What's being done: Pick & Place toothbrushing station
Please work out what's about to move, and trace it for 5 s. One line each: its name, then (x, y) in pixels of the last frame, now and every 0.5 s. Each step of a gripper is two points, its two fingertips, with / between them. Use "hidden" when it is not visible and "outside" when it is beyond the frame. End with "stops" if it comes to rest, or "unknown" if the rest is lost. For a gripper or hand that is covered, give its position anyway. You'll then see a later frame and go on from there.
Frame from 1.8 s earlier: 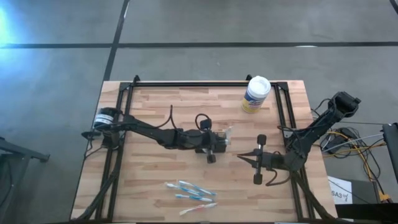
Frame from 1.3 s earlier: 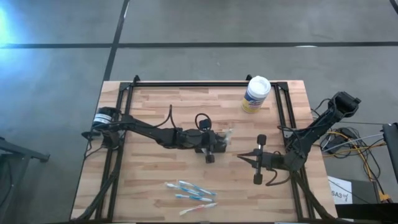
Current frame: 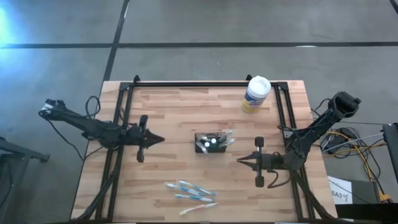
robot's left gripper: (163, 137)/(163, 138) (153, 143)/(153, 143) stops
robot's right gripper: (237, 160)/(237, 160) (237, 160)/(237, 160) (226, 159)/(226, 158) (214, 168)/(214, 168) (199, 181)/(199, 181) (185, 190)/(186, 188) (174, 199)/(177, 191) (187, 192)/(190, 185) (192, 188)/(195, 182) (191, 187)/(194, 181) (189, 189)/(192, 182)

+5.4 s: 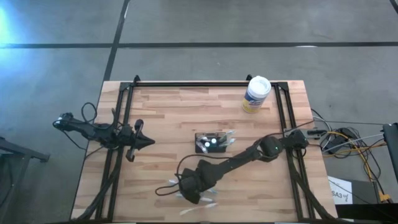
blue and white toothbrush: (188, 185) hidden (183, 185) (199, 187) (223, 173) (242, 151) (250, 140) (241, 134) (229, 130) (216, 126) (208, 124)
blue and white toothbrush: (198, 187) (191, 189) stops
robot's left gripper: (154, 142)/(153, 142) (154, 141)/(153, 142) (153, 141)/(153, 141) (154, 141)/(153, 141) (153, 140)/(153, 141) (152, 137)/(151, 137) (151, 135)/(151, 136) (150, 126)/(150, 126) (158, 118)/(159, 126) (176, 116)/(178, 125) (192, 117)/(194, 126)
robot's right gripper: (193, 186)/(196, 178) (193, 179)/(193, 178) (186, 179)/(186, 177) (191, 189)/(191, 187) (225, 168)/(225, 166) (238, 149)/(238, 148) (246, 139)/(246, 138) (249, 134)/(249, 132) (242, 124)/(242, 123) (217, 124)/(218, 123) (204, 123)/(204, 121)

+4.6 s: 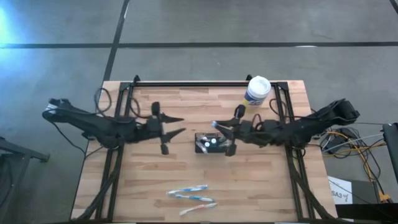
blue and white toothbrush: (214, 125) (206, 123) (203, 123) (203, 123) (196, 121) (192, 125) (190, 128) (195, 130) (199, 133) (201, 136) (201, 137)
robot's left gripper: (180, 117)/(183, 125) (194, 116)/(196, 125) (203, 111)/(206, 119) (207, 116)/(207, 117) (195, 113)/(196, 113) (187, 129)/(186, 130) (191, 123)/(191, 123) (200, 124)/(200, 125) (204, 128)/(204, 129) (206, 131)/(205, 132) (204, 129)/(203, 134)
robot's right gripper: (213, 124)/(213, 122) (204, 122)/(204, 121) (204, 121)/(204, 120) (204, 121)/(204, 119) (209, 123)/(210, 117) (232, 126)/(232, 125) (240, 129)/(240, 129) stops

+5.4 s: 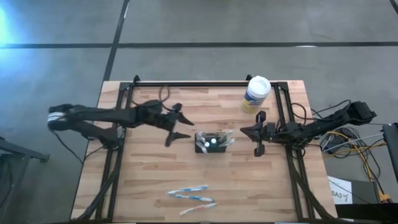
robot's left gripper: (195, 124)/(193, 135) (158, 129)/(158, 133) (154, 133)/(154, 134) (156, 135)/(156, 135) stops
robot's right gripper: (240, 129)/(240, 129) (240, 129)/(240, 129) (239, 130)/(239, 130) (239, 132)/(239, 132) (237, 131)/(237, 131) (226, 139)/(226, 139) (210, 155)/(210, 155) (202, 176)/(202, 176) (197, 190)/(198, 187) (199, 204)/(200, 197) (199, 196)/(200, 191)

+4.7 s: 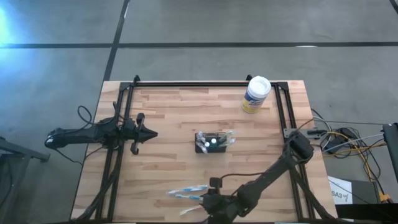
blue and white toothbrush: (188, 190) (188, 190) (188, 190) (188, 190) (189, 187) (190, 180) (194, 173) (197, 167) (199, 168) (201, 169) (208, 164)
robot's left gripper: (158, 135)/(157, 136) (158, 134)/(157, 136) (158, 134)/(157, 136) (158, 134)/(157, 136) (158, 134)/(157, 136) (157, 135)/(157, 136) (158, 132)/(158, 134) (159, 129)/(158, 134) (175, 141)/(173, 152) (192, 154)/(189, 165) (203, 169)/(202, 178)
robot's right gripper: (200, 203)/(200, 197) (200, 194)/(201, 189) (204, 192)/(204, 186) (204, 189)/(204, 184) (205, 188)/(205, 184) (203, 180)/(203, 180) (208, 169)/(208, 169) (213, 152)/(213, 152) (212, 149)/(212, 149) (212, 150)/(212, 150) (215, 147)/(215, 147)

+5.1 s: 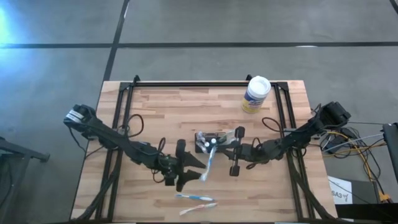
blue and white toothbrush: (209, 164) (210, 162) (200, 165) (197, 162) (184, 158) (185, 152) (196, 144) (201, 142) stops
robot's left gripper: (204, 166)/(204, 176) (206, 162)/(206, 170) (207, 156)/(208, 165) (206, 161)/(206, 163) (194, 156)/(194, 156) (198, 145)/(198, 146) (204, 141)/(204, 141) (208, 141)/(208, 141) (208, 138)/(209, 143) (200, 134)/(201, 145) (164, 125)/(165, 126)
robot's right gripper: (215, 146)/(215, 146) (215, 145)/(215, 145) (209, 146)/(209, 146) (208, 147)/(208, 147) (214, 144)/(216, 139) (224, 165)/(225, 160) (230, 154)/(230, 154) (230, 153)/(230, 153) (230, 153)/(230, 153) (230, 153)/(230, 153) (228, 159)/(228, 159)

